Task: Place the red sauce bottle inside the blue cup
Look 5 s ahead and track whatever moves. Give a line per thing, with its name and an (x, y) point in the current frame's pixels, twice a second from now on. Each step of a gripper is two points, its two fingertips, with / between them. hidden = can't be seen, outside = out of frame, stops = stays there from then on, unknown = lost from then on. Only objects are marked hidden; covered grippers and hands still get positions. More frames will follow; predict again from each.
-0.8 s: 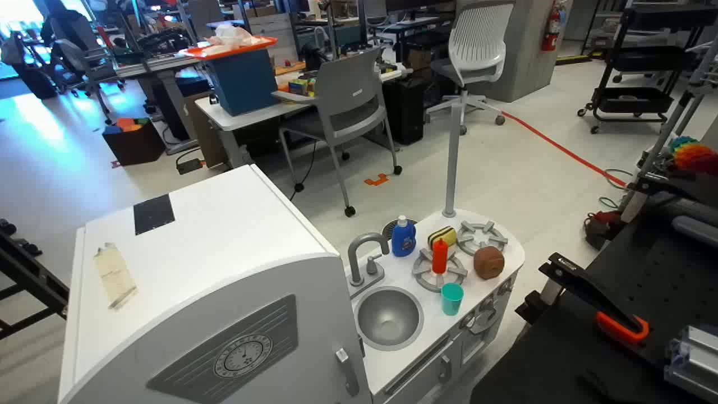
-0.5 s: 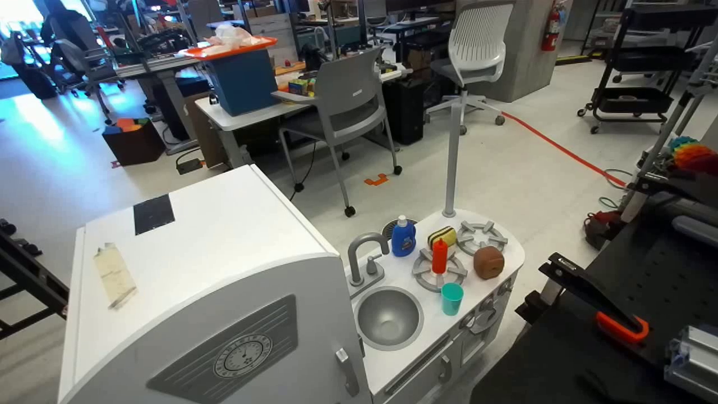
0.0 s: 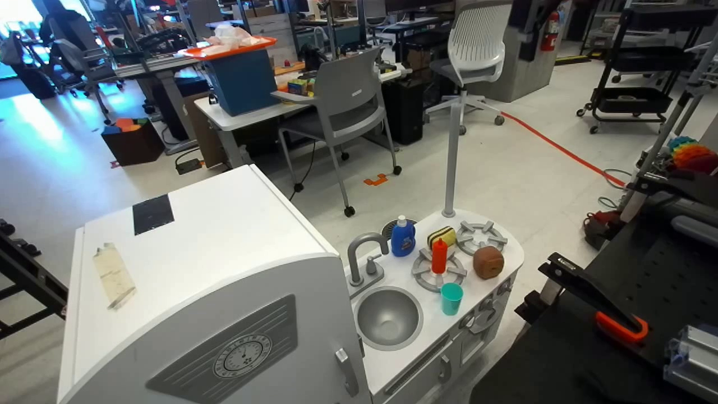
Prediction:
gripper: (574, 39)/(530, 59) (502, 126)/(464, 147) (499, 154)/(465, 174) (491, 180)/(458, 199) (473, 209)/(442, 229) (457, 231)/(429, 253) (451, 229)/(425, 250) (457, 239)/(432, 261) (448, 245)/(434, 256) (435, 250)/(424, 260) (430, 254)/(418, 265)

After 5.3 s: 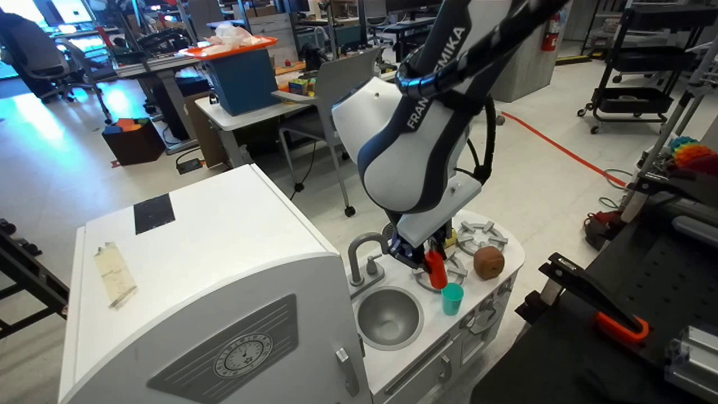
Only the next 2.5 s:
red sauce bottle: (435, 268) (447, 275) (457, 275) (454, 279) (454, 287) (455, 294)
gripper: (441, 257)/(429, 269) (453, 264)/(441, 276) (463, 265)/(451, 276) (461, 269)/(450, 280) (458, 274)/(447, 286) (463, 273)/(444, 293)

